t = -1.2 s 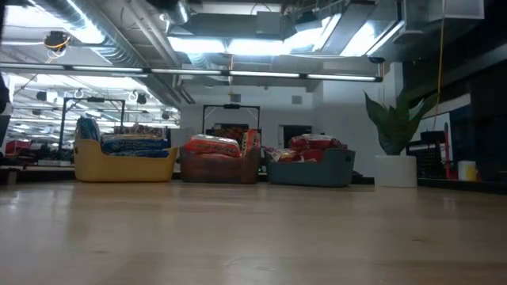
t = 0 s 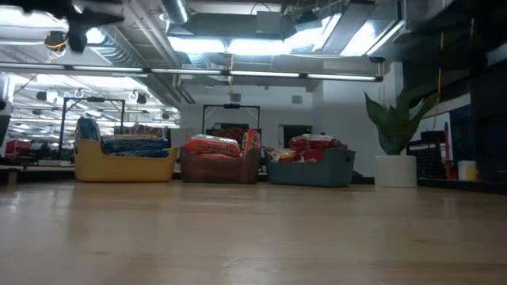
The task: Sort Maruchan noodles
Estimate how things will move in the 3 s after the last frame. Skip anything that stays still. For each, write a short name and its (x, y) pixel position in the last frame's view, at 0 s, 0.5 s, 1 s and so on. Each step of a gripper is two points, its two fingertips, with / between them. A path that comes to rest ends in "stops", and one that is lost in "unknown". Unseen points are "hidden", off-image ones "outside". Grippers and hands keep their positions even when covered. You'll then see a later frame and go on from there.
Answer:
robot's left gripper: (127, 16)/(126, 2) (136, 75)/(134, 63) (139, 96)/(139, 86) stops
robot's right gripper: (410, 32)/(414, 59) (416, 74)/(418, 98) (422, 77)/(418, 100) (427, 76)/(420, 101) stops

